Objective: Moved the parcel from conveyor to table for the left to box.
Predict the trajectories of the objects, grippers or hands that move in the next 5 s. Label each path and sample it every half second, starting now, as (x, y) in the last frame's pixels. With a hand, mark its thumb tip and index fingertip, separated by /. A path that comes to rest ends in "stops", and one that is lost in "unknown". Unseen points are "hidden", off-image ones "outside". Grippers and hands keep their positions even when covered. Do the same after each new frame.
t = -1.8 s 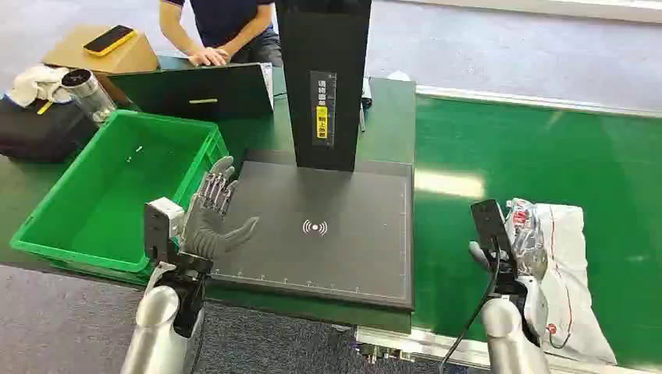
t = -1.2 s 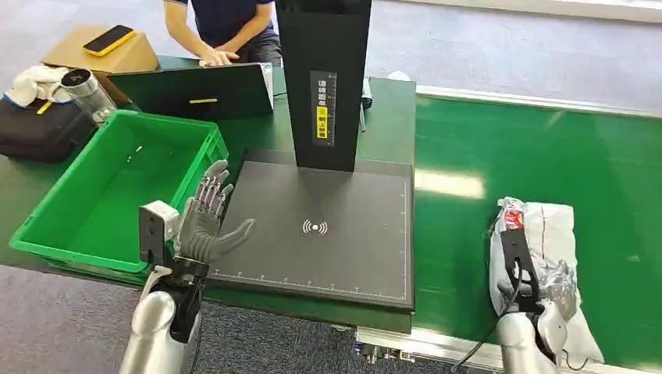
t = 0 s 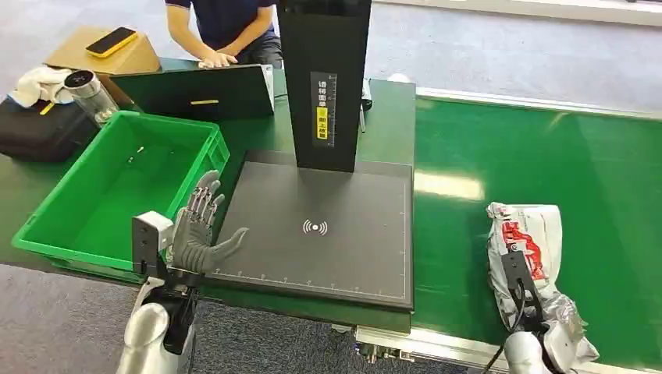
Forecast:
white parcel with red print: (534, 281) (540, 204) (485, 167) (371, 197) (326, 225) (319, 228) stops
left robot hand: (246, 229)/(217, 173) (249, 225)/(223, 163) (257, 220)/(233, 155) (270, 219)/(246, 153) (277, 221)/(254, 154) (279, 221)/(257, 156) (280, 222)/(258, 158) (277, 227)/(255, 163) (278, 224)/(241, 158) (278, 222)/(235, 154) (291, 228)/(258, 168)
right robot hand: (512, 308)/(548, 294) (529, 261)/(561, 241) (499, 229)/(515, 200) (413, 228)/(405, 195) (369, 239)/(354, 211) (355, 242)/(338, 211) (343, 240)/(354, 179) (381, 231)/(391, 176) (432, 243)/(463, 182) (447, 246)/(486, 183) (445, 250)/(484, 185)

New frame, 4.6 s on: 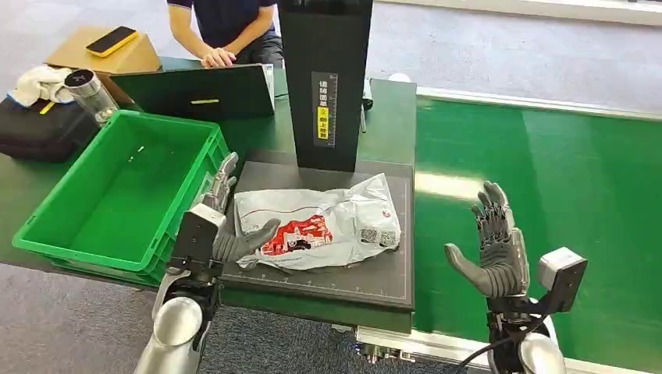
white parcel with red print: (319, 224) (319, 223) (320, 223) (320, 221) (319, 218) (266, 160) (197, 119) (68, 130) (70, 160) (74, 164) (77, 168)
white parcel with red print: hidden hidden hidden hidden hidden hidden hidden hidden (660, 233) (658, 240) (656, 247)
left robot hand: (278, 221)/(235, 154) (294, 229)/(263, 171) (310, 237)/(292, 188) (322, 243)/(313, 203) (319, 238)/(308, 211) (258, 203)/(235, 176) (189, 187)/(161, 155) (95, 165)/(51, 150) (96, 167)/(57, 155) (97, 169)/(42, 150) (99, 170)/(27, 145)
right robot hand: (448, 246)/(488, 183) (444, 251)/(483, 185) (440, 255)/(479, 187) (436, 259)/(475, 189) (435, 259)/(474, 190) (444, 255)/(483, 186) (449, 251)/(490, 184) (445, 245)/(487, 179) (442, 251)/(484, 185) (444, 253)/(486, 186) (446, 256)/(489, 187)

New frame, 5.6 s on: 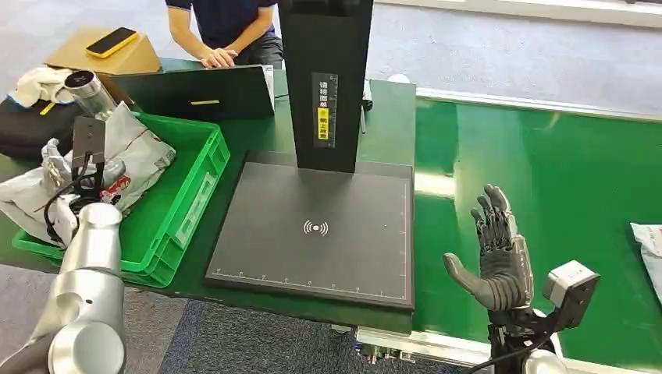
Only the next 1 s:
white parcel with red print: (654, 254) (651, 260) (648, 267)
left robot hand: (123, 165)/(55, 141) (127, 138)/(64, 116) (207, 143)/(172, 91)
human hand on the right: (221, 51)/(215, 62) (210, 33)/(208, 45) (239, 1)/(246, 0)

